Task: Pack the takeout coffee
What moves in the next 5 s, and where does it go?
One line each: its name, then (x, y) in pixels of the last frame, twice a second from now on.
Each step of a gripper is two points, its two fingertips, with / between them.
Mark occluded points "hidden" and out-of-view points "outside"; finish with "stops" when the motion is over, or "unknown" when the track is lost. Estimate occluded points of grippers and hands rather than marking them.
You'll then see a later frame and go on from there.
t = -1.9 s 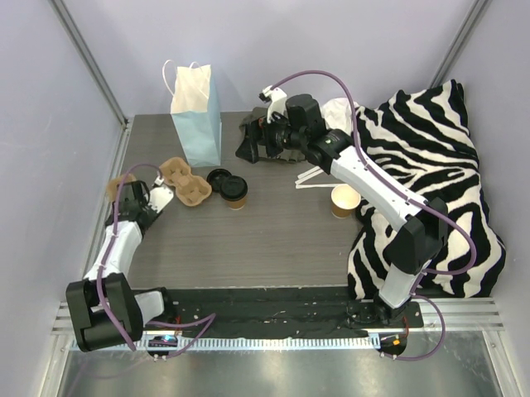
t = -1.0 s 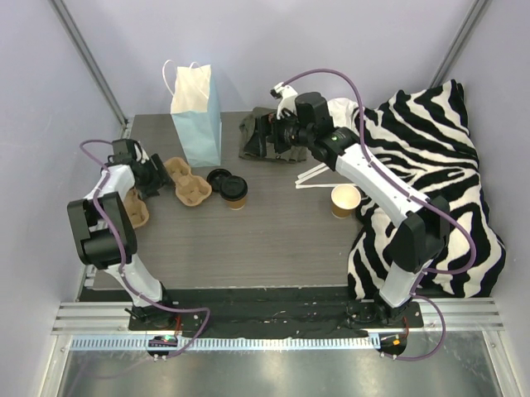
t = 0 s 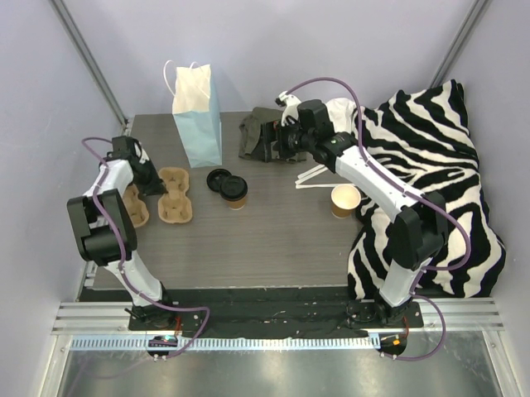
light blue paper bag: (197, 117) (197, 117) (197, 117) (197, 117) (196, 115) (207, 91) (251, 133) (278, 198) (279, 229) (280, 231) (280, 233)
brown pulp cup carrier: (175, 195) (180, 204) (185, 214) (187, 218) stops
robot's left gripper: (164, 192)/(165, 191) (170, 213)/(173, 212) (139, 156)/(162, 146) (158, 110)/(179, 104) (169, 108)/(178, 105) (178, 92)/(178, 92) (232, 92)/(232, 92) (254, 179)/(254, 180) (262, 198)/(262, 199) (266, 206)/(266, 207) (267, 203)/(267, 203)
robot's right gripper: (252, 155)/(273, 148) (254, 158)/(275, 151) (262, 149)/(284, 142) (277, 137)/(299, 131) (307, 123)/(332, 120) (334, 119)/(361, 115) (368, 118)/(402, 109) (361, 197)/(384, 165) (328, 226)/(332, 197) (313, 230)/(316, 207) (310, 230)/(312, 208)

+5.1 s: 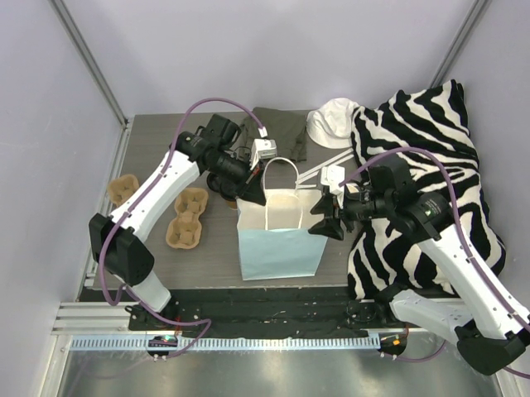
light blue paper bag: (280, 234) (281, 233) (282, 232) (281, 232) (280, 232) (281, 225) (282, 221) (282, 220) (283, 218) stops
robot's left gripper: (267, 203)/(267, 203) (266, 200)/(268, 205) (230, 176)/(237, 185) (263, 178)/(270, 186) (283, 199)/(284, 201) (280, 245)/(280, 246) (275, 253)/(275, 254) (275, 248)/(275, 248) (279, 241)/(279, 241) (281, 238)/(281, 259) (264, 225)/(264, 253)
robot's right gripper: (309, 230)/(311, 211) (307, 226)/(307, 225) (305, 226)/(305, 226) (305, 225)/(305, 225) (303, 224)/(303, 224) stops

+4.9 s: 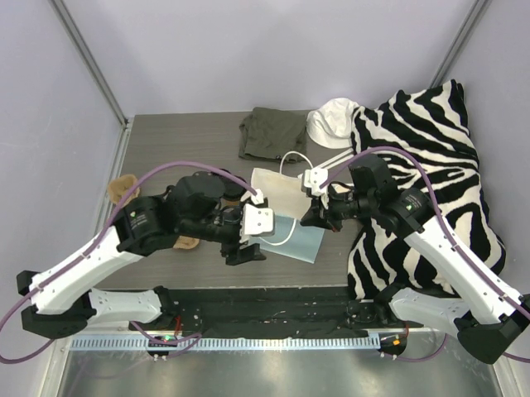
robot's left gripper: (267, 230)/(267, 258) (259, 162)/(270, 182) (281, 152)/(292, 168) (295, 153)/(298, 159) (295, 156)/(295, 156) (287, 165)/(287, 165) (284, 180)/(284, 180) (275, 171)/(285, 180) (238, 138)/(256, 150) (205, 150)/(232, 158) (199, 161)/(226, 167)
robot's right gripper: (301, 221)/(301, 221) (303, 228)/(306, 200) (311, 192)/(325, 167) (314, 187)/(328, 166) (310, 192)/(315, 181) (308, 189)/(308, 189) (306, 191)/(306, 191) (306, 192)/(306, 192) (306, 173)/(325, 147) (336, 183)/(365, 179) (325, 206)/(350, 206)

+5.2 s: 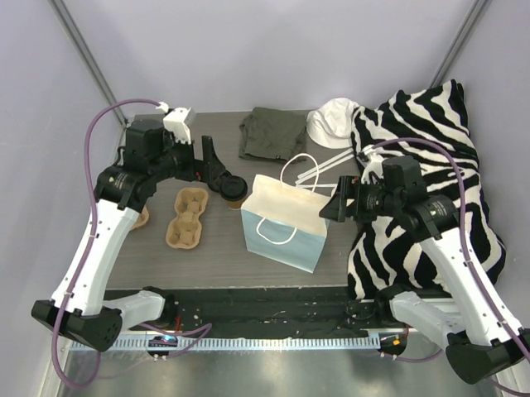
light blue paper bag: (287, 222) (287, 211) (290, 211) (292, 211) (292, 211) (287, 211) (272, 225) stops
robot's left gripper: (197, 162)/(224, 167) (188, 169)/(216, 173) (174, 187)/(199, 186) (175, 189)/(200, 187) (167, 194)/(193, 190) (164, 194)/(188, 201) (169, 187)/(183, 196) (178, 179)/(187, 188) (188, 183)/(191, 193) (190, 188)/(190, 196) (192, 196)/(192, 197)
robot's right gripper: (321, 213)/(342, 213) (322, 185)/(322, 185) (310, 187)/(316, 179) (324, 186)/(349, 167) (321, 190)/(345, 176) (322, 178)/(322, 178) (300, 188)/(300, 188) (294, 181)/(293, 181) (290, 194)/(288, 179) (293, 190)/(295, 175) (293, 185)/(298, 172)

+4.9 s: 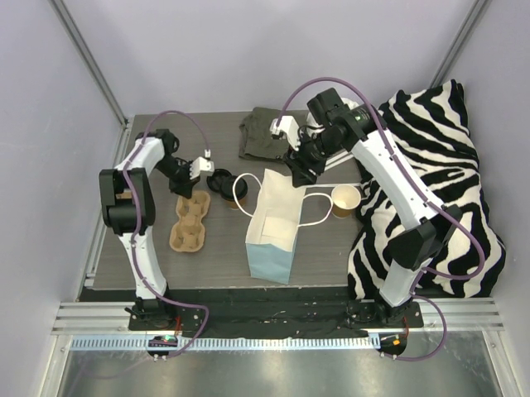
light blue paper bag: (275, 227) (275, 226) (267, 219) (266, 213) (268, 213) (261, 215) (260, 217) (261, 217) (257, 219) (261, 221) (267, 231)
brown pulp cup carrier: (190, 221) (185, 201) (177, 151) (191, 134) (221, 155) (259, 180) (258, 193) (266, 192) (264, 192) (264, 205) (271, 219)
robot's left gripper: (192, 196)/(192, 197) (176, 173)/(176, 173) (134, 116)/(135, 117) (145, 107)/(146, 107) (172, 90)/(173, 91) (234, 147)/(234, 147) (246, 166)/(247, 167) (258, 162)/(258, 162) (251, 160)/(251, 160) (262, 186)/(262, 187) (266, 194)/(266, 194)
robot's right gripper: (294, 185)/(298, 172) (293, 180)/(296, 171) (289, 170)/(290, 170) (284, 169)/(284, 169) (282, 170)/(282, 170) (282, 172)/(282, 171) (280, 173)/(280, 173) (282, 174)/(282, 174) (283, 178)/(283, 177) (281, 173)/(281, 173) (273, 187)/(273, 186)

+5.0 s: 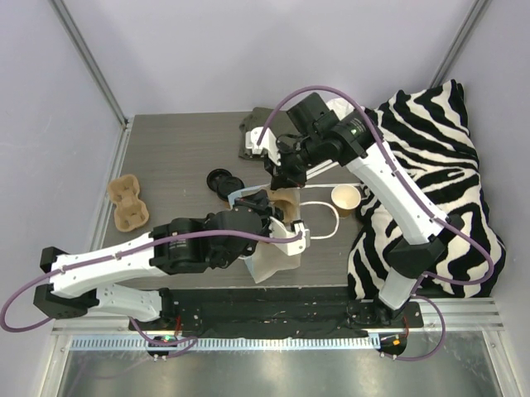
light blue paper bag: (267, 232) (267, 232) (267, 234) (264, 236) (257, 235) (254, 236) (252, 241) (253, 244) (262, 242) (271, 238) (276, 233)
brown pulp cup carrier: (272, 219) (268, 227) (267, 230) (265, 227) (262, 226) (259, 232) (257, 240) (257, 245) (264, 243) (271, 241) (274, 236)
robot's left gripper: (266, 194)/(266, 194) (256, 204)/(256, 204) (254, 205)/(254, 206) (255, 203)/(255, 204) (252, 200)/(252, 200) (251, 199)/(253, 208) (253, 189)/(257, 207) (246, 176)/(258, 208) (204, 145)/(231, 175) (178, 181)/(207, 193) (190, 179)/(215, 179)
robot's right gripper: (273, 187)/(273, 186) (270, 189)/(270, 188) (265, 195)/(265, 195) (264, 198)/(264, 198) (265, 197)/(265, 197) (265, 198)/(265, 198) (271, 201)/(271, 201) (280, 205)/(280, 205) (295, 199)/(295, 199) stops

